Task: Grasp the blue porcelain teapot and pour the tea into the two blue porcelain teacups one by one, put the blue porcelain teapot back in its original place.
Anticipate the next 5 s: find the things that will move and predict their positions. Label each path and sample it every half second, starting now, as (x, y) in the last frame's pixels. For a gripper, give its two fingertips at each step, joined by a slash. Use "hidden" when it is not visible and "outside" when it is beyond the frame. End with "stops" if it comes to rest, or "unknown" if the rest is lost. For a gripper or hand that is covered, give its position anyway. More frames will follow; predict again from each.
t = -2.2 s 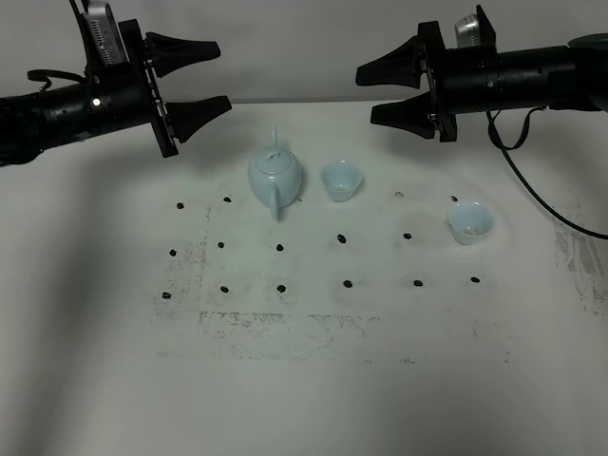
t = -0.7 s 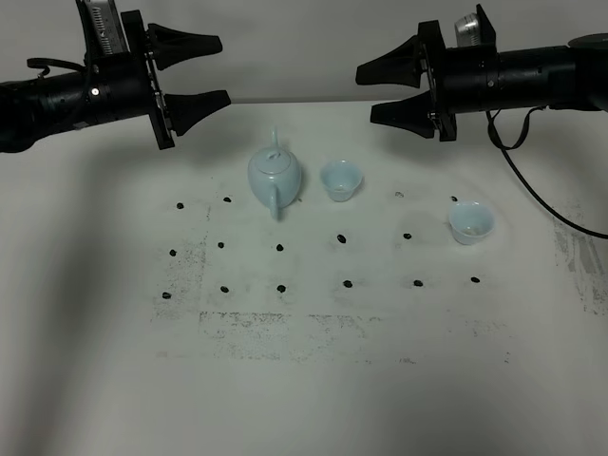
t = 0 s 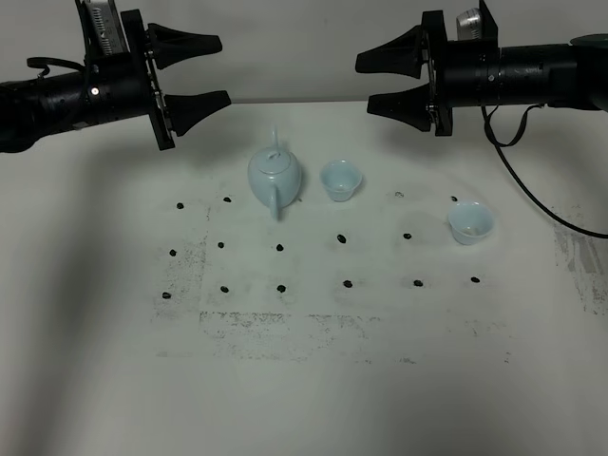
left gripper: (220, 44)/(229, 98) (220, 44)/(229, 98) (220, 44)/(229, 98) (222, 48)/(229, 101) (222, 49)/(229, 103) (222, 49)/(229, 103) (223, 50)/(229, 102) (195, 49)/(190, 95) (127, 55)/(98, 88) (69, 66)/(20, 86) (65, 61)/(15, 81)
right gripper: (356, 64)/(368, 105) (356, 67)/(369, 108) (356, 68)/(369, 108) (356, 68)/(369, 108) (356, 70)/(369, 109) (356, 72)/(370, 110) (357, 80)/(372, 114) (401, 77)/(426, 98) (488, 80)/(517, 90) outside outside

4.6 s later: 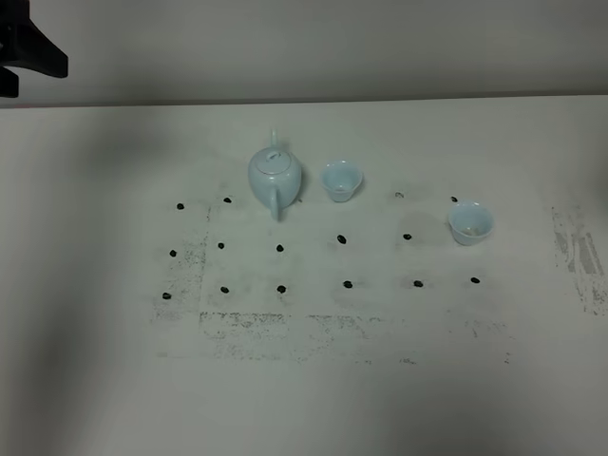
left gripper: (67, 66)/(17, 86) (65, 59)/(14, 79) (64, 58)/(14, 77) (64, 57)/(14, 77) (64, 56)/(14, 76) (63, 55)/(14, 74) (63, 53)/(13, 72) (66, 50)/(17, 68) (86, 48)/(38, 65) (140, 88)/(137, 103) (219, 146)/(269, 159)

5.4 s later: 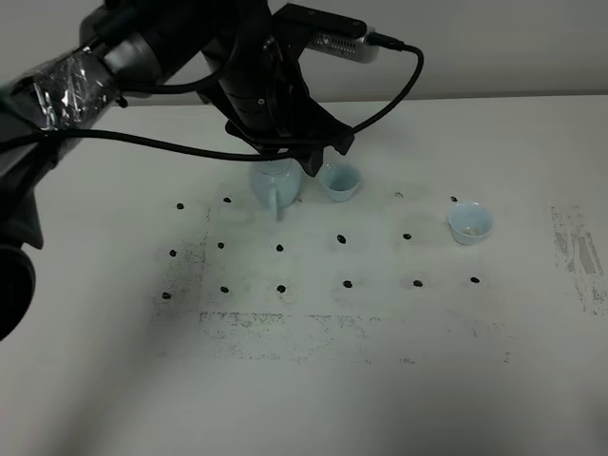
left gripper: (265, 160)/(312, 175) (255, 179)/(298, 193) (250, 199)/(291, 211) (250, 209)/(289, 221) (254, 206)/(290, 218) (260, 206)/(293, 221) (266, 207)/(296, 225) (271, 207)/(299, 229) (253, 206)/(281, 228) (244, 208)/(274, 229) (250, 197)/(282, 216)

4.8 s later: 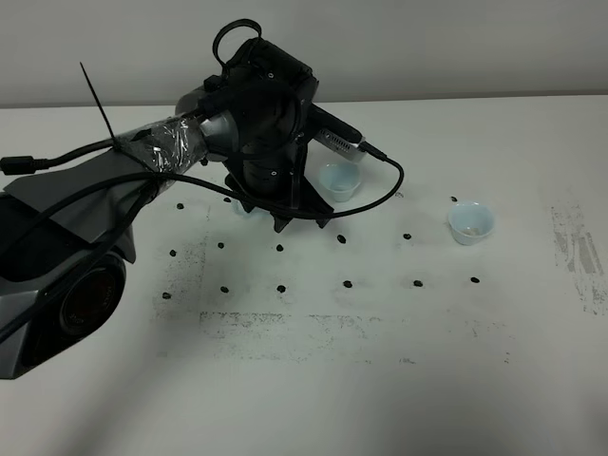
left gripper: (248, 211)/(278, 231) (252, 177)/(286, 196) (230, 190)/(263, 208) (208, 203)/(241, 220) (205, 203)/(237, 218) (219, 193)/(250, 209) (221, 200)/(249, 217) (223, 204)/(250, 221) (226, 199)/(251, 216) stops

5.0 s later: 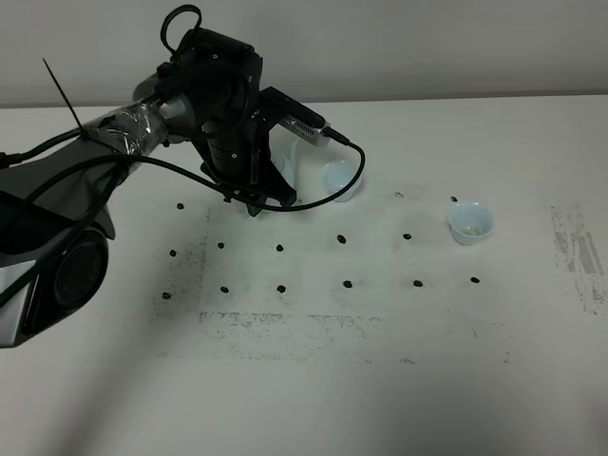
blue porcelain teapot: (268, 180) (268, 180) (268, 180) (268, 180) (268, 180) (268, 180) (270, 180) (271, 180) (270, 180) (268, 178) (267, 163)
left gripper: (229, 199)/(254, 215) (231, 199)/(255, 215) (230, 199)/(254, 217) (230, 199)/(253, 216) (230, 199)/(254, 215) (231, 202)/(250, 215) (234, 205)/(246, 214) (236, 206)/(245, 214) (236, 206)/(245, 214) (233, 205)/(242, 212) (230, 190)/(240, 198)

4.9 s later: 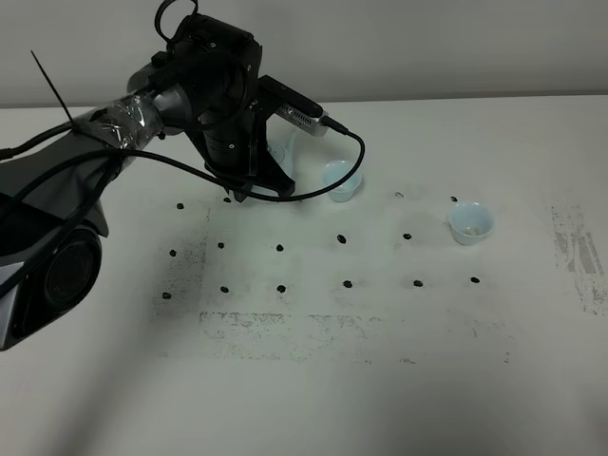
blue porcelain teapot: (267, 167) (268, 145) (294, 151) (320, 165) (345, 172) (371, 180) (387, 184) (393, 183) (406, 182) (406, 179) (407, 177)
left gripper: (231, 194)/(240, 201) (229, 171)/(238, 179) (251, 173)/(258, 179) (272, 178)/(278, 185) (301, 180)/(305, 187) (329, 182)/(332, 190) (347, 180)/(348, 189) (353, 175)/(354, 184) (367, 171)/(367, 180) (368, 166)/(366, 174) (371, 161)/(368, 169)

